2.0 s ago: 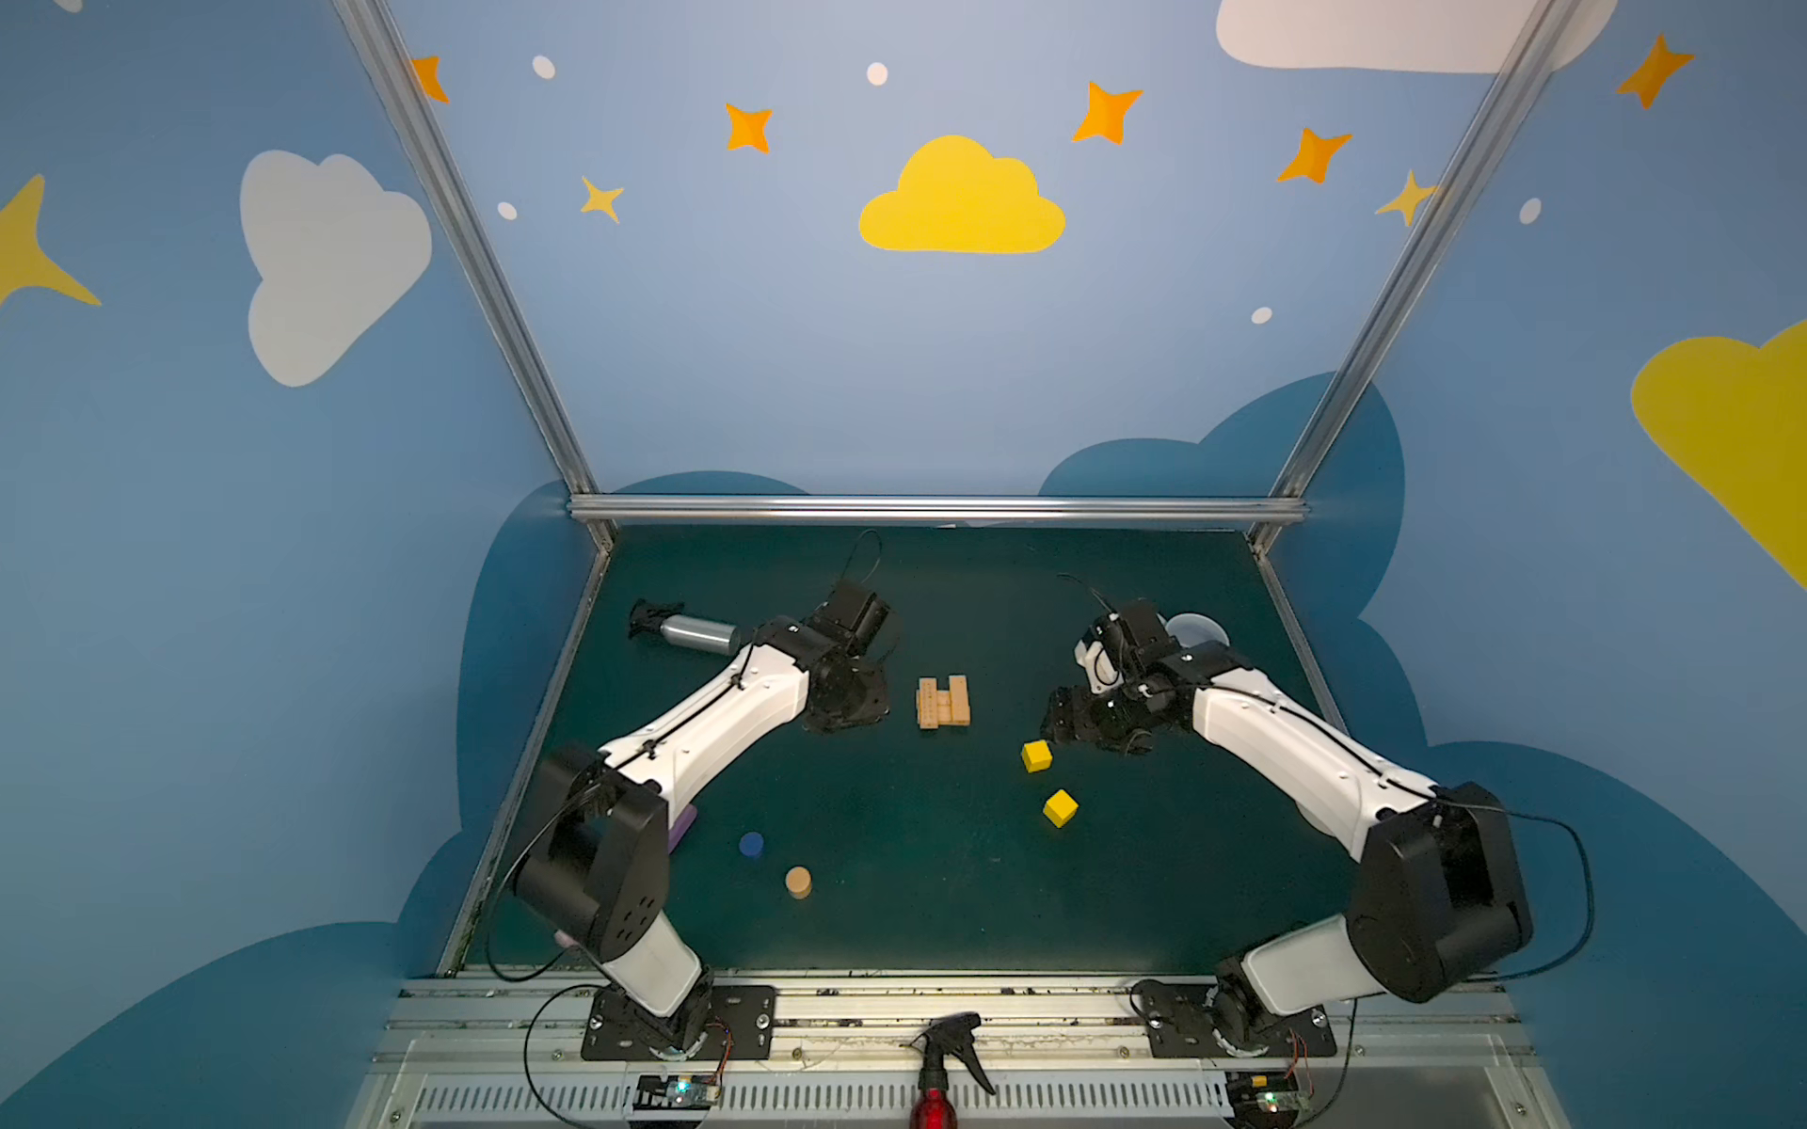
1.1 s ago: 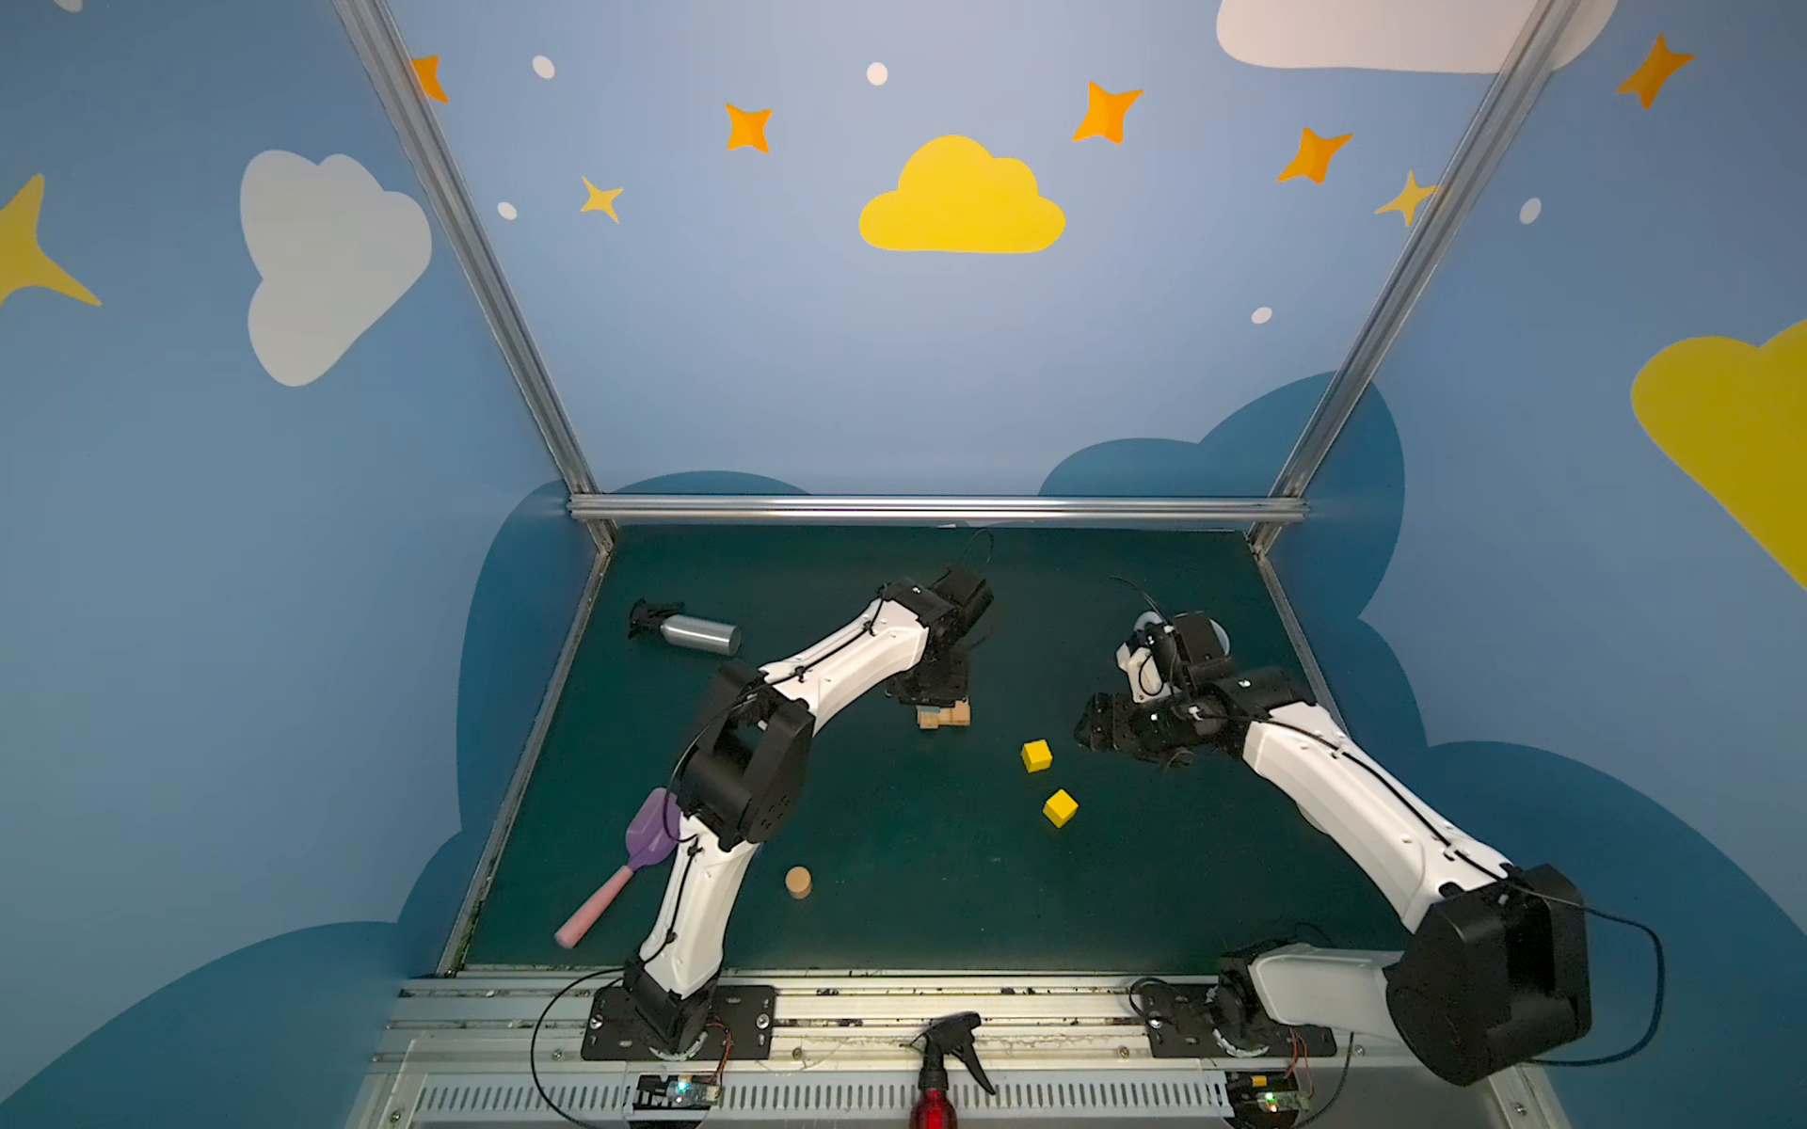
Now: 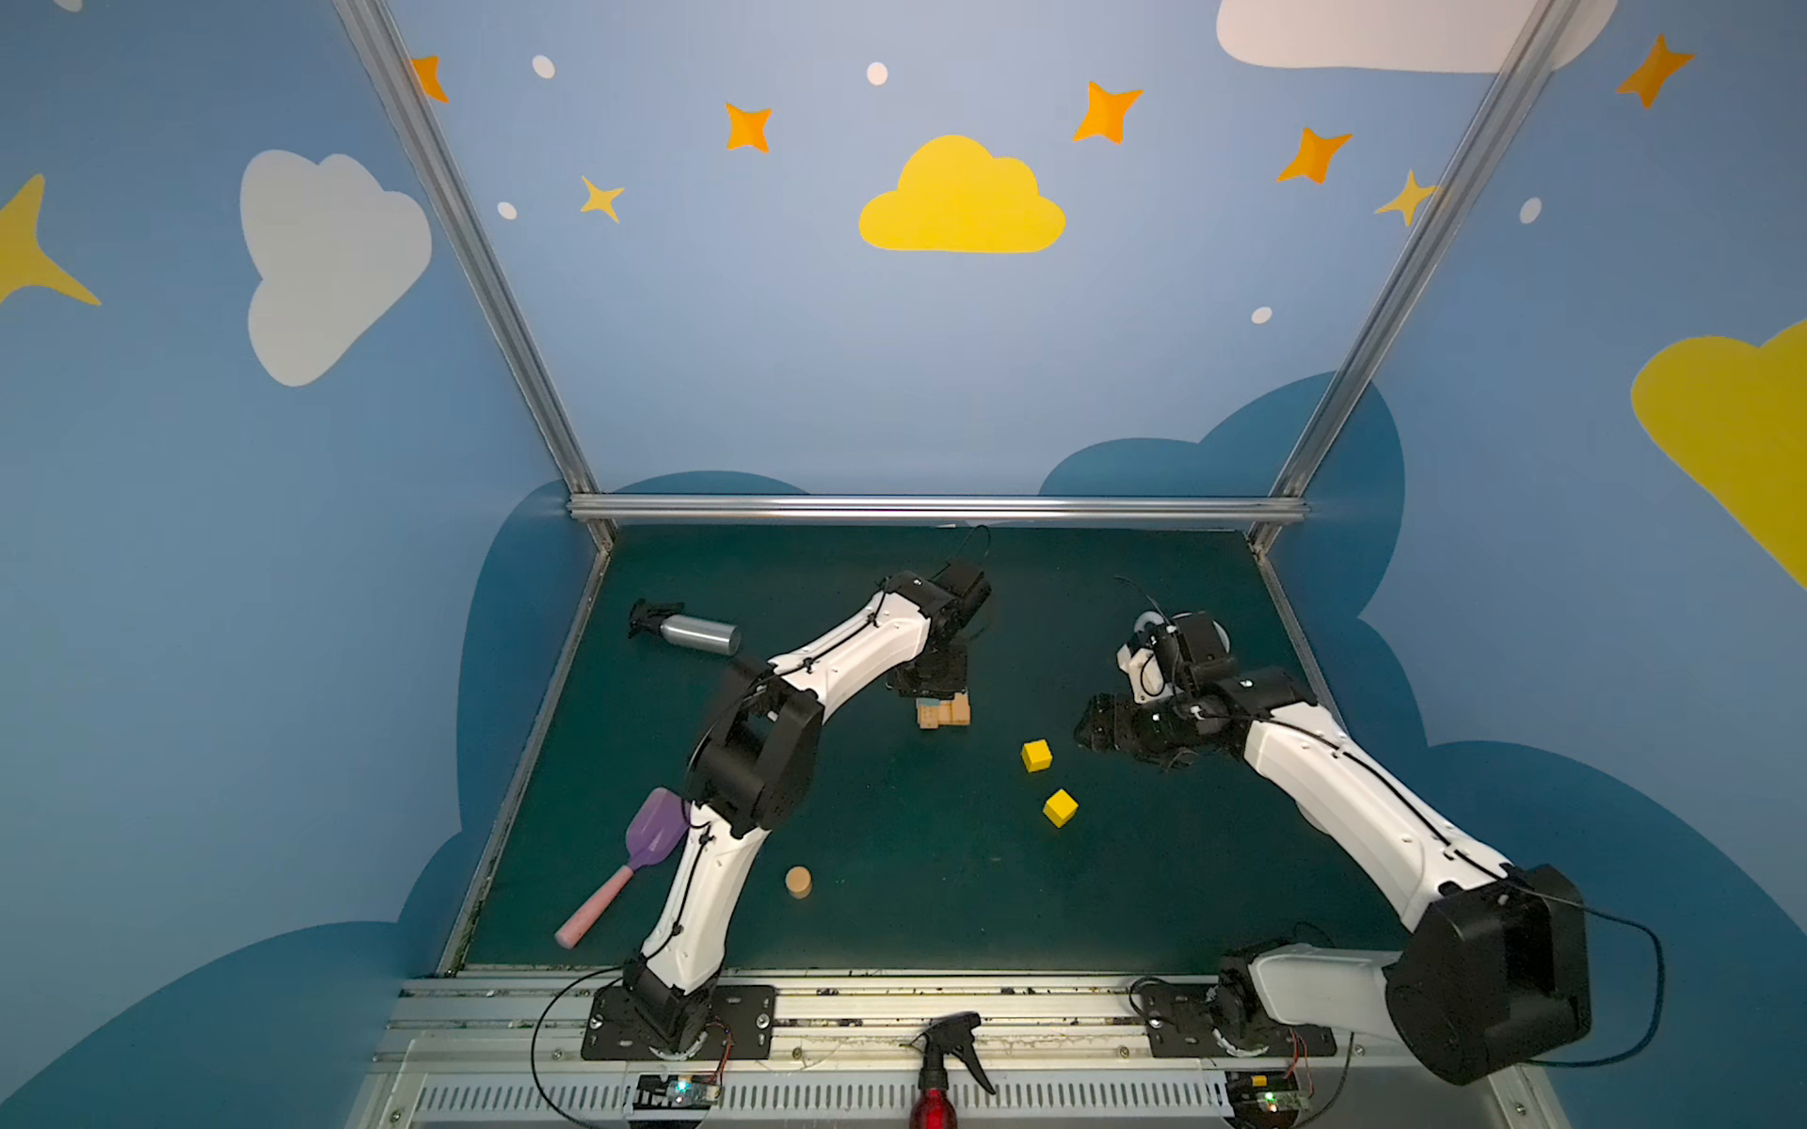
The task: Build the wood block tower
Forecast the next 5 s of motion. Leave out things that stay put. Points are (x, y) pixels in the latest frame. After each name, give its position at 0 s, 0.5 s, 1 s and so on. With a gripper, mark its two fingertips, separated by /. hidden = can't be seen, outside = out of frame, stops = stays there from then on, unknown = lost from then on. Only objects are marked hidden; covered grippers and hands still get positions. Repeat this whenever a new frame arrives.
left gripper: (912, 694)/(946, 694) (912, 697)/(946, 697) (912, 697)/(946, 697) (908, 695)/(950, 695) (905, 688)/(952, 685) (912, 684)/(939, 664) (876, 729)/(885, 686) (841, 742)/(849, 688) (833, 745)/(842, 686) stops
right gripper: (1076, 728)/(1090, 751) (1076, 728)/(1090, 751) (1076, 728)/(1090, 751) (1076, 728)/(1090, 751) (1070, 728)/(1087, 750) (1043, 728)/(1072, 744) (1027, 746)/(1067, 751) stops

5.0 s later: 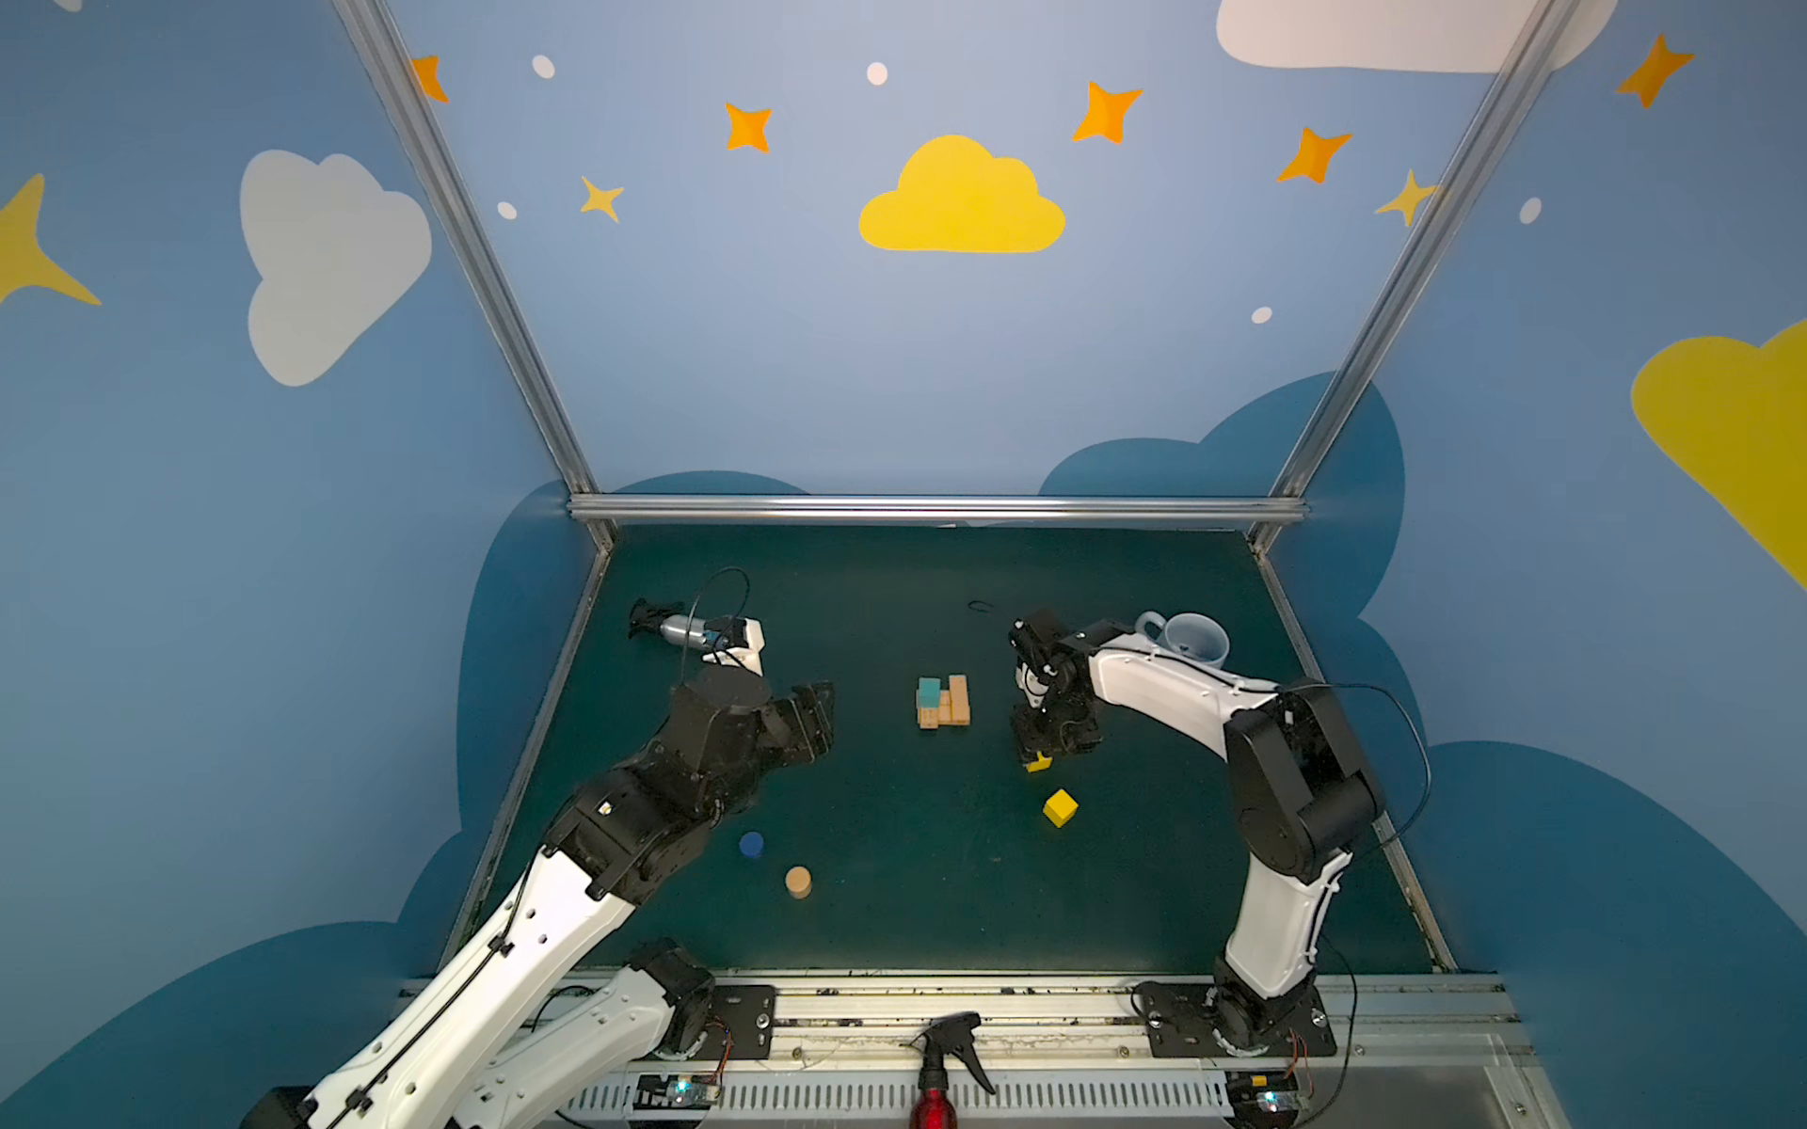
yellow cube: (1036, 756) (1036, 756) (1036, 756) (1036, 756) (1036, 756) (1030, 738) (1024, 719) (1001, 690) (976, 679) (964, 686) (963, 691)
right gripper: (1022, 756)/(1062, 754) (1022, 759)/(1057, 755) (1022, 762)/(1053, 756) (1022, 762)/(1053, 756) (1022, 759)/(1053, 754) (1015, 740)/(1047, 735) (1008, 722)/(1041, 716) (984, 693)/(1018, 687) (959, 681)/(993, 676) (947, 687)/(981, 681) (946, 691)/(980, 685)

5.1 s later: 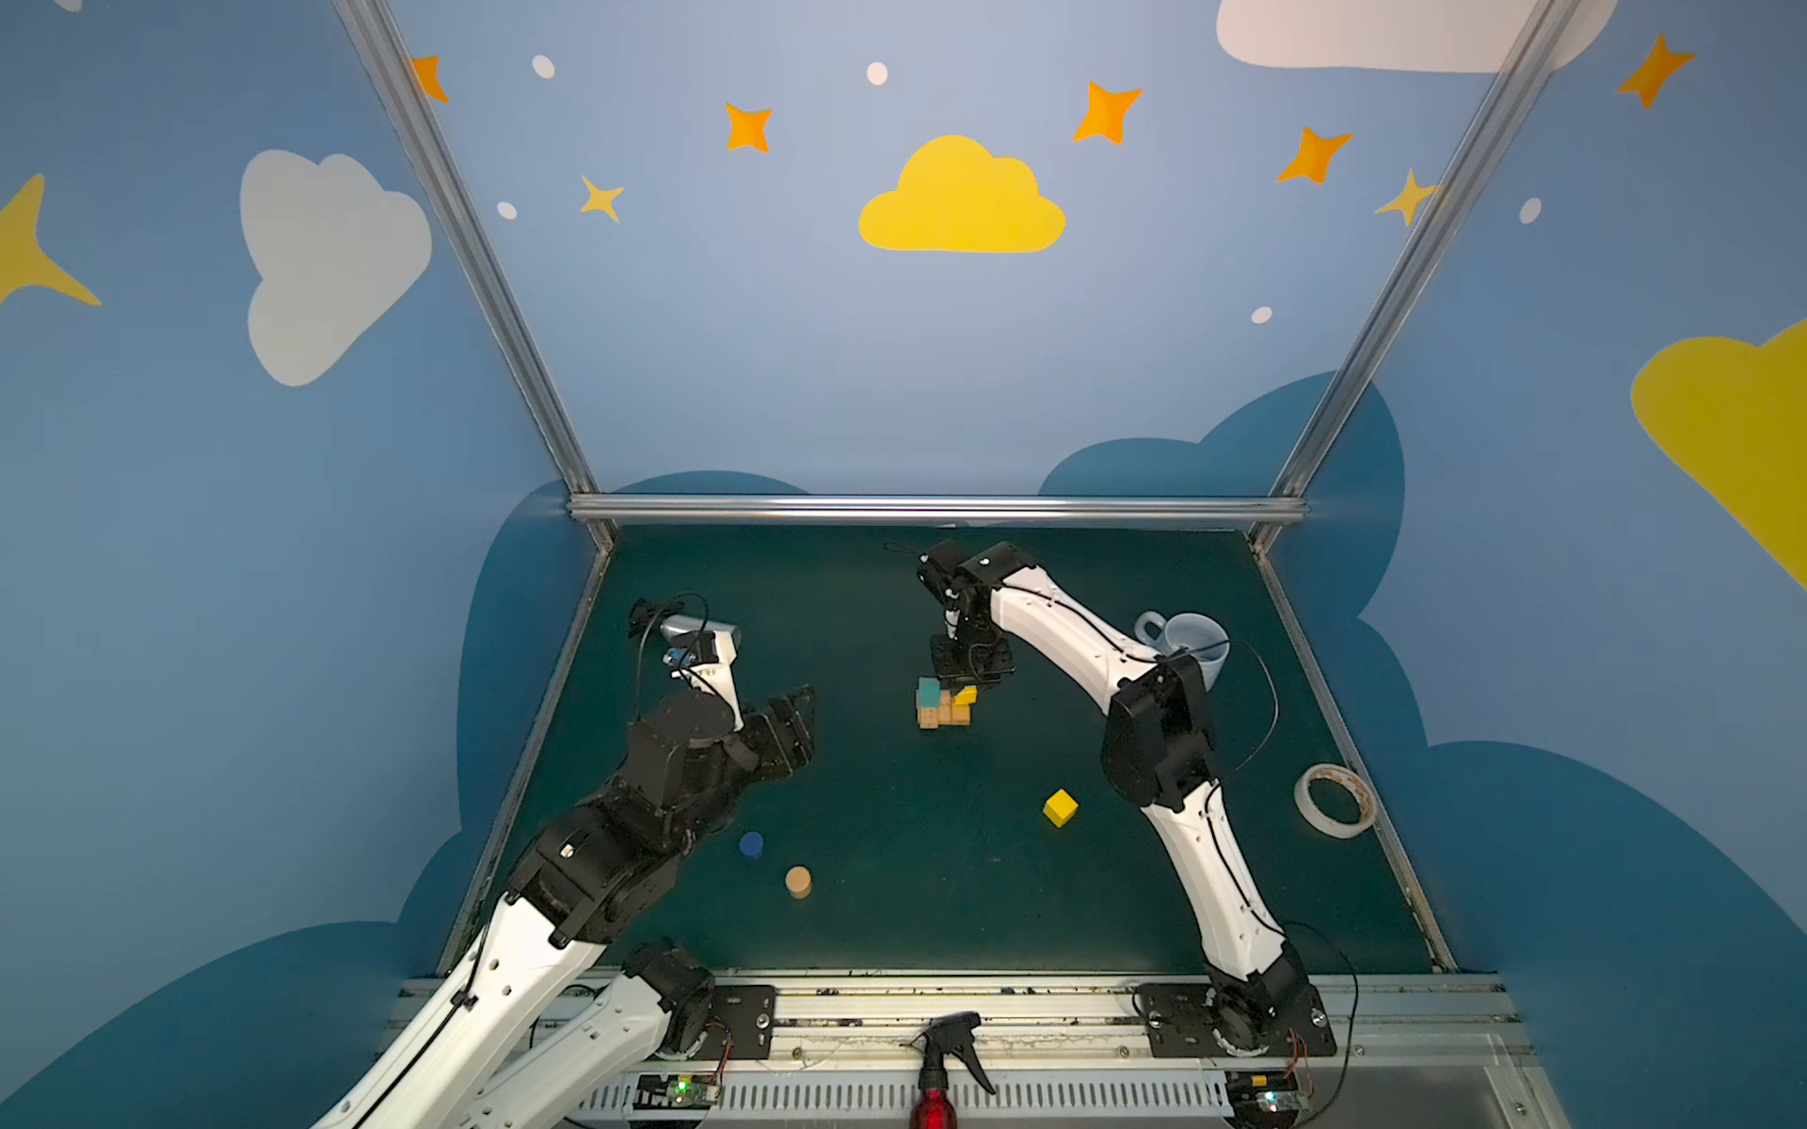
left gripper: (810, 748)/(813, 686) (810, 748)/(813, 689) (808, 748)/(810, 689) (805, 749)/(808, 689) (809, 750)/(812, 692) (818, 748)/(824, 692) (868, 725)/(873, 685) (912, 699)/(915, 685) (920, 701)/(924, 690) stops
right gripper: (946, 692)/(980, 686) (946, 692)/(977, 686) (946, 692)/(977, 686) (942, 692)/(979, 688) (938, 689)/(985, 684) (940, 678)/(985, 675) (963, 670)/(990, 675) stops

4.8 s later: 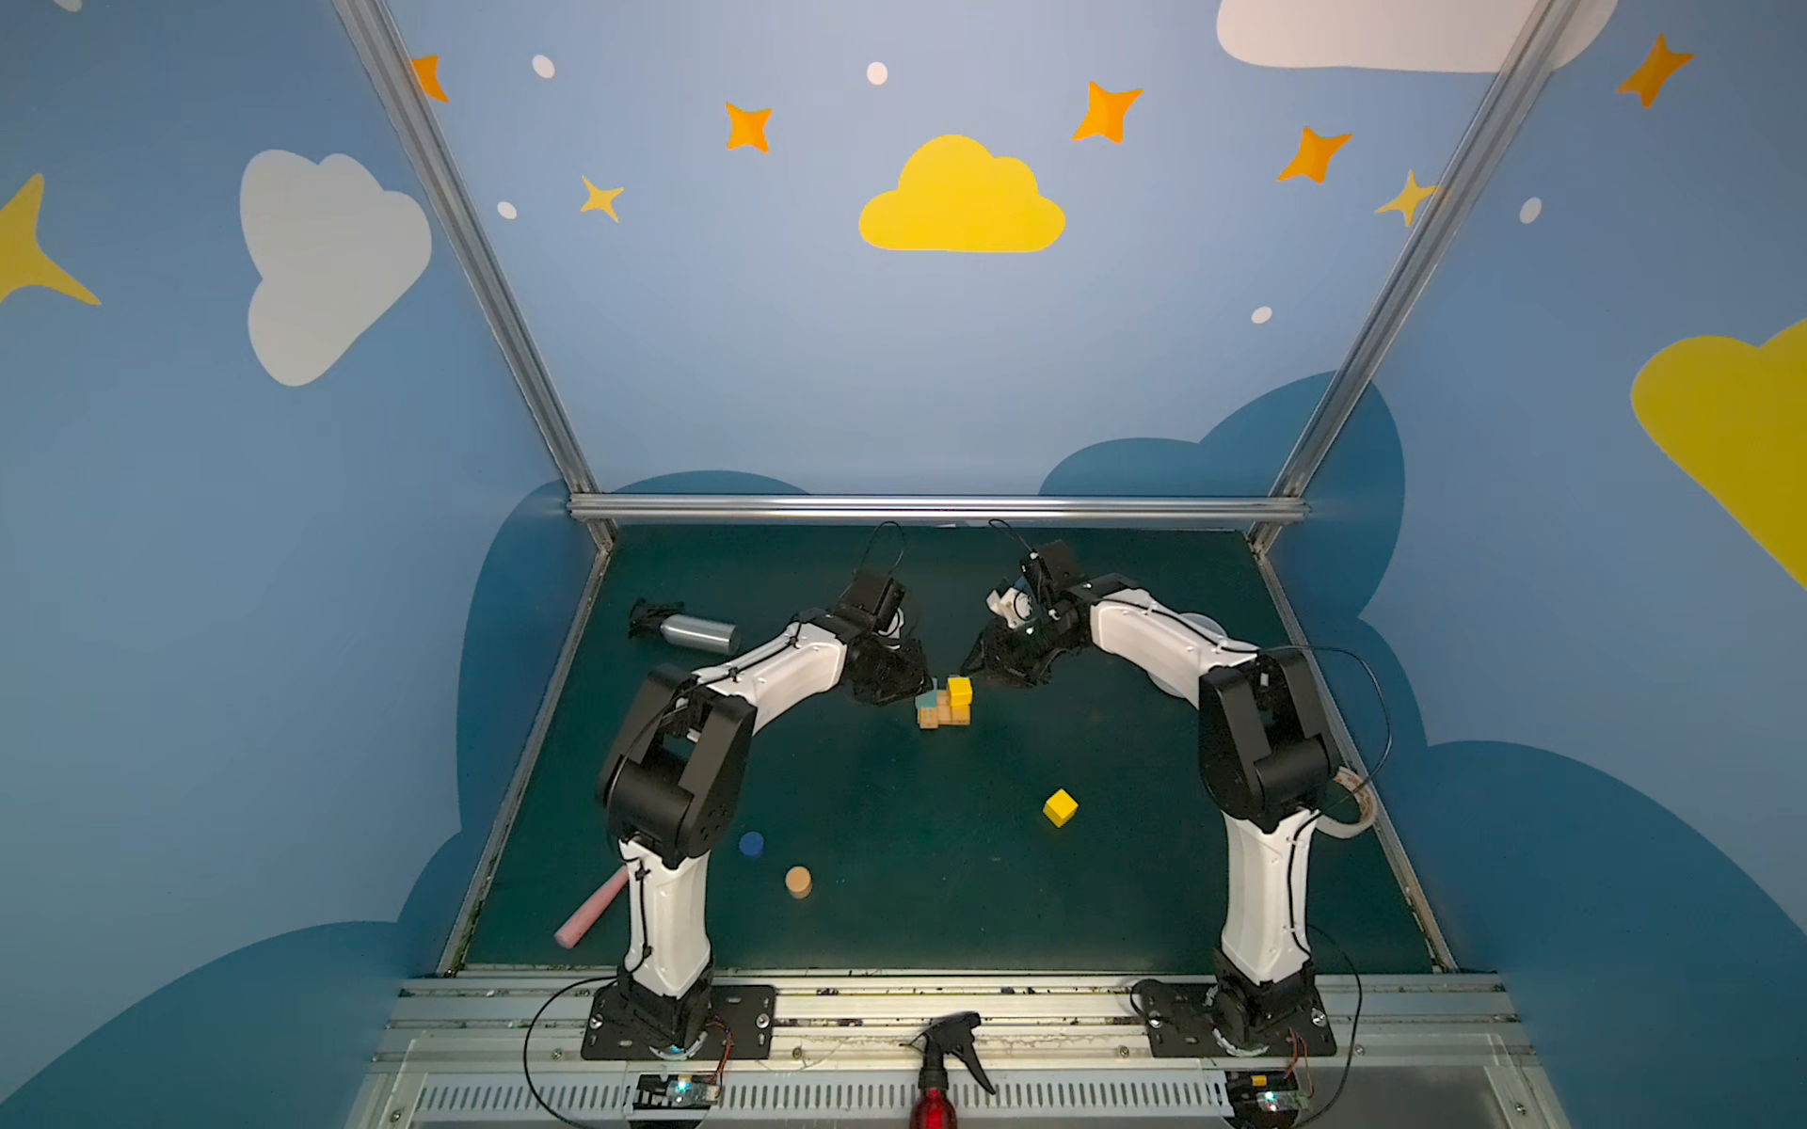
left gripper: (920, 694)/(929, 689) (920, 694)/(929, 689) (920, 694)/(929, 689) (922, 693)/(931, 688) (923, 692)/(934, 686) (924, 692)/(936, 686) (925, 692)/(939, 686) (925, 686)/(941, 676) (916, 676)/(934, 655) (879, 692)/(888, 652) (827, 737)/(839, 680)
right gripper: (960, 669)/(971, 675) (954, 672)/(968, 680) (952, 675)/(968, 683) (952, 676)/(968, 684) (952, 677)/(968, 685) (951, 677)/(968, 686) (949, 677)/(968, 686) (951, 675)/(971, 684) (967, 675)/(989, 688) (1023, 718)/(1044, 733) (1042, 810)/(1081, 802)

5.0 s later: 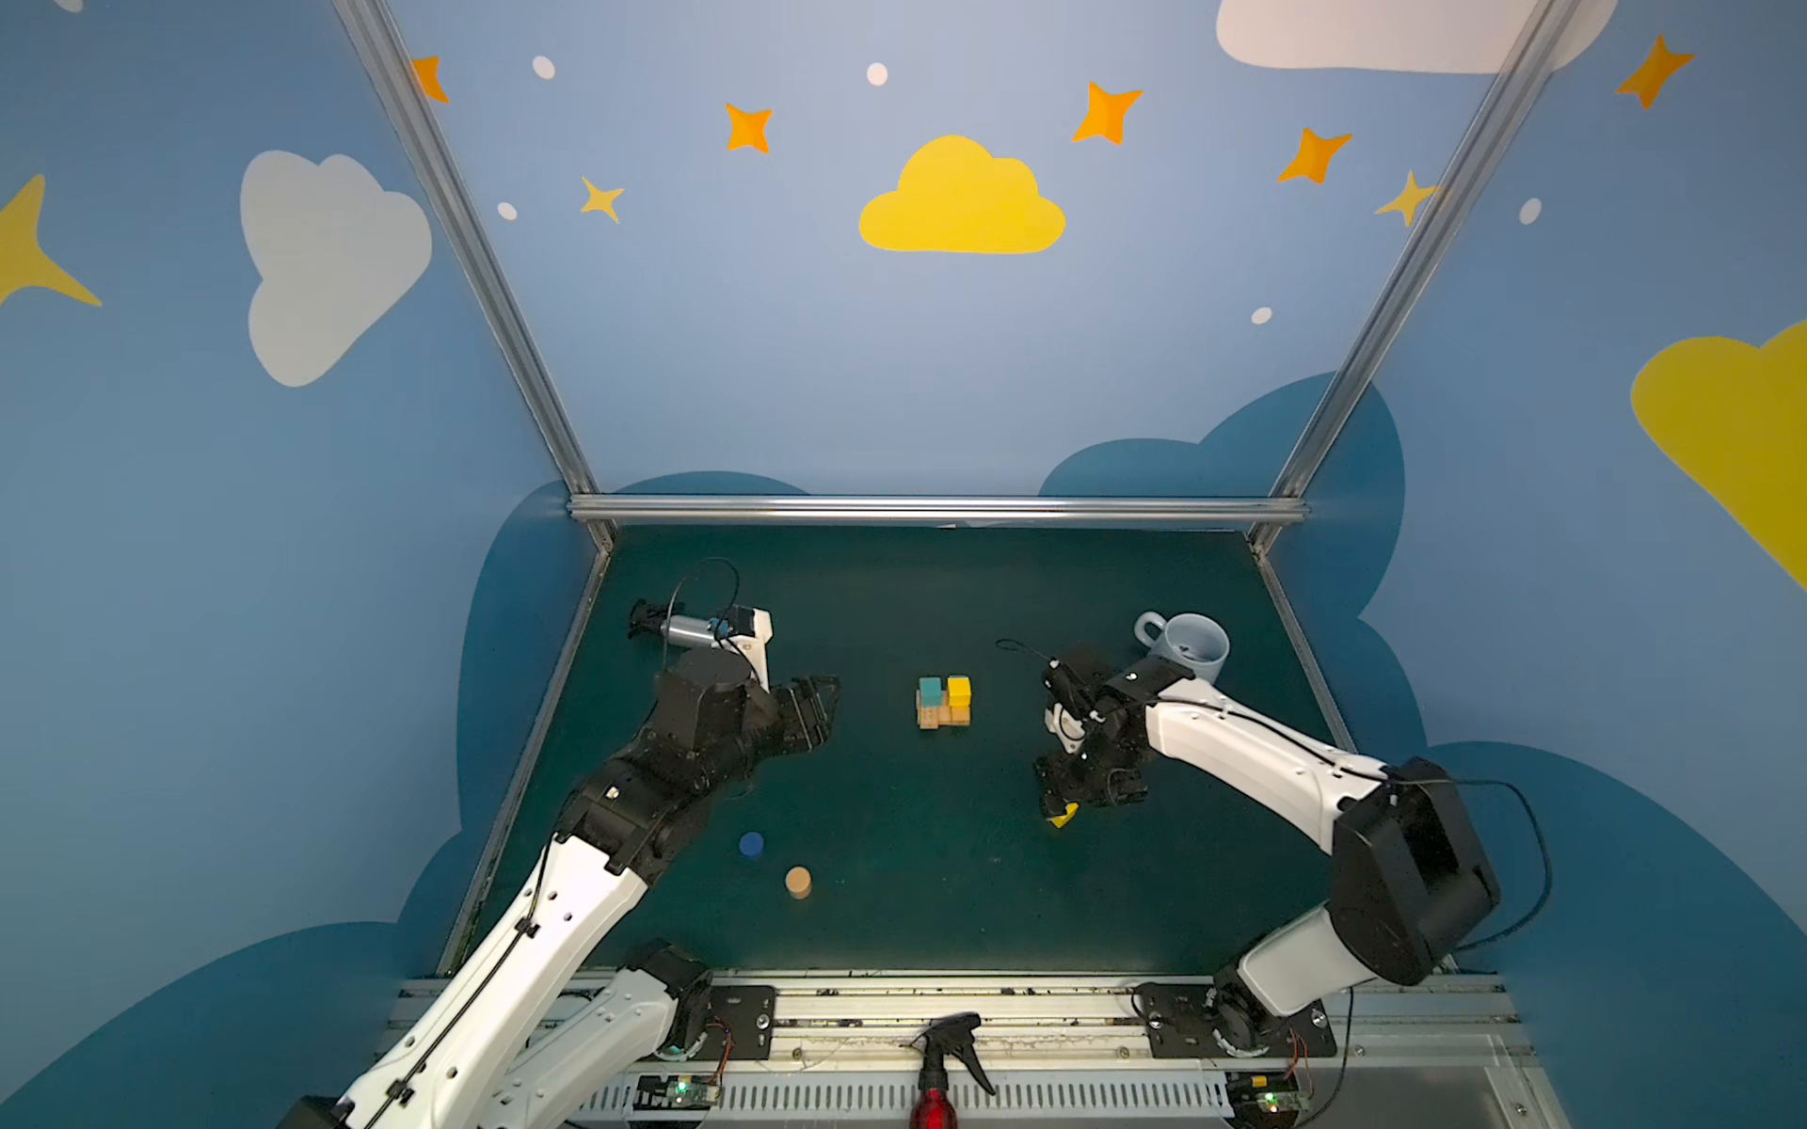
yellow cube: (1059, 807) (1057, 809) (1056, 810) (1054, 812) (1053, 813) (1051, 815) (1049, 816) (1049, 807) (1023, 742) (978, 679) (958, 668)
right gripper: (1042, 810)/(1081, 802) (1041, 813)/(1080, 803) (1039, 815)/(1079, 804) (1037, 818)/(1073, 808) (1036, 819)/(1070, 810) (1034, 819)/(1068, 810) (1032, 819)/(1066, 810) (1032, 810)/(1066, 802) (1006, 745)/(1040, 737) (963, 682)/(995, 673) (943, 669)/(975, 662)

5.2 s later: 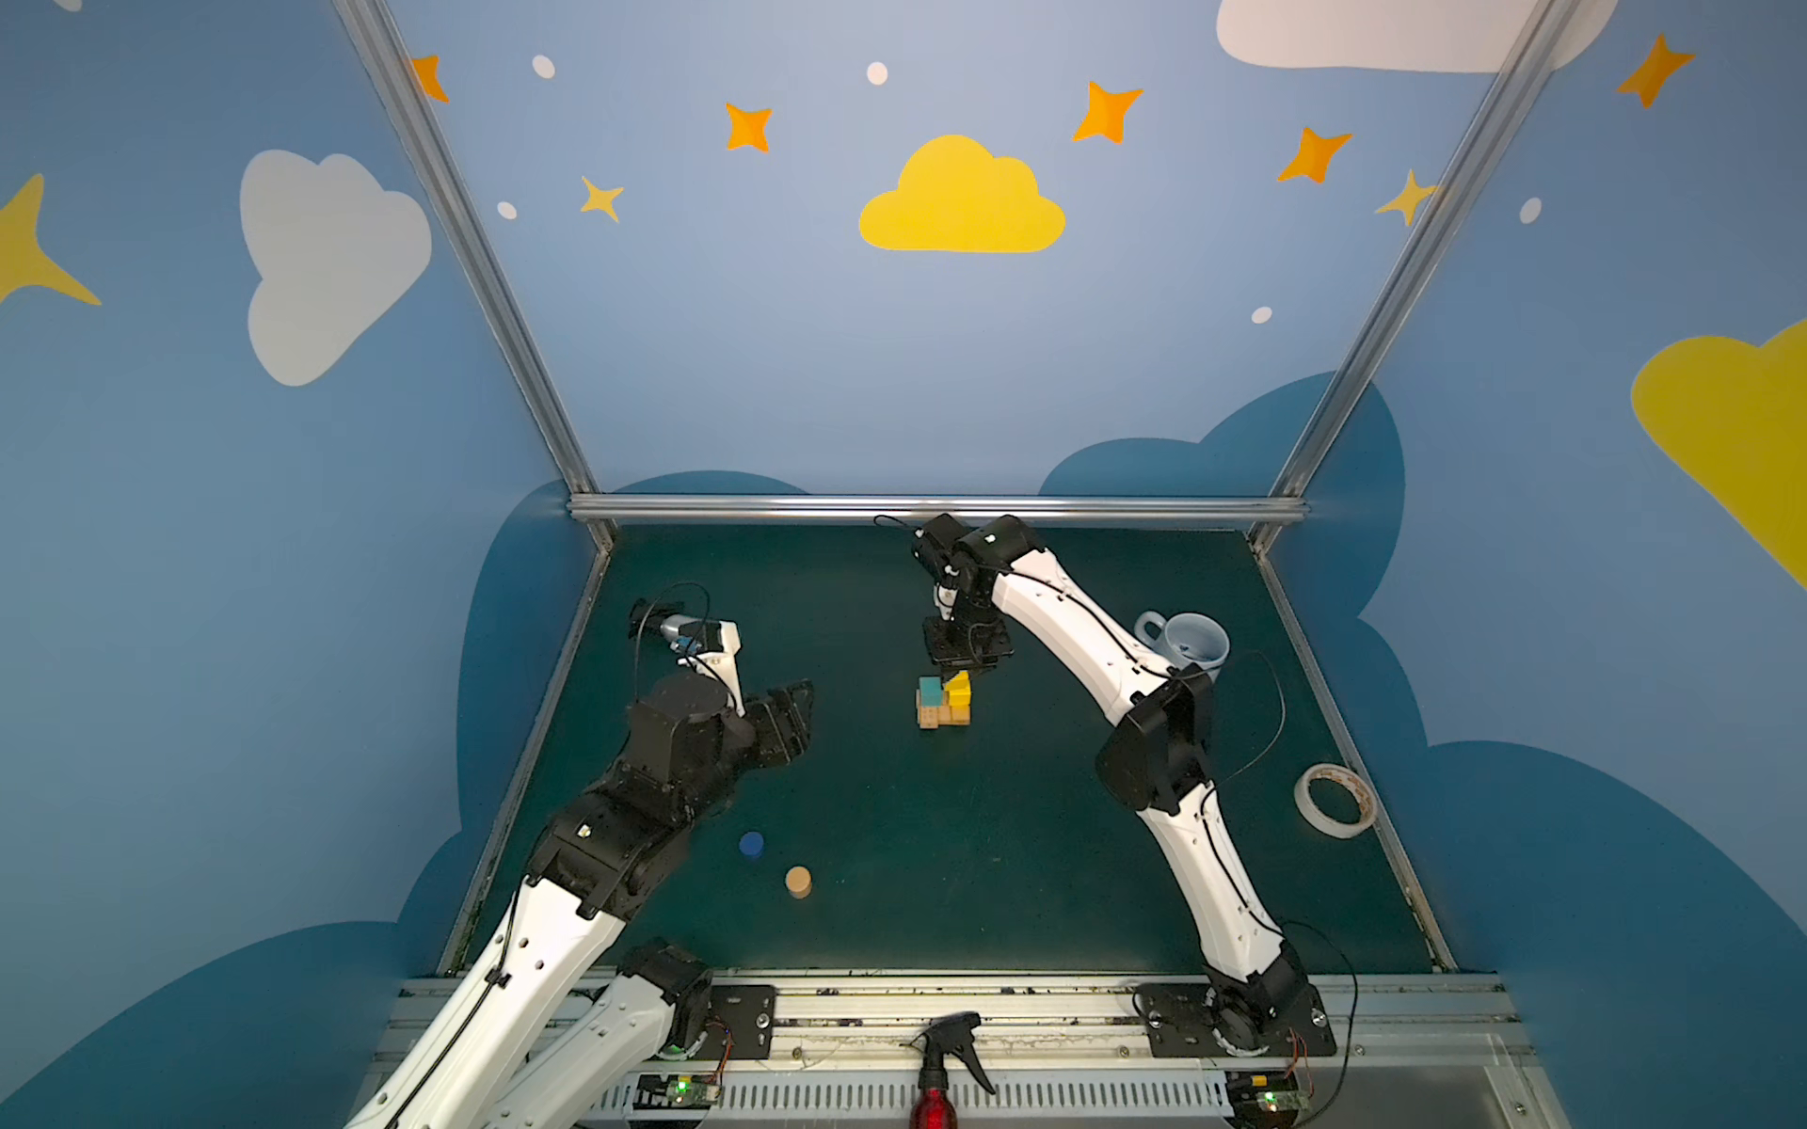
right gripper: (940, 672)/(974, 666) (935, 675)/(968, 669) (932, 675)/(966, 672) (932, 675)/(966, 672) (932, 675)/(966, 672) (931, 675)/(965, 672) (929, 677)/(963, 675) (928, 677)/(964, 675) (924, 677)/(968, 675) (933, 648)/(968, 659) (957, 621)/(968, 649)

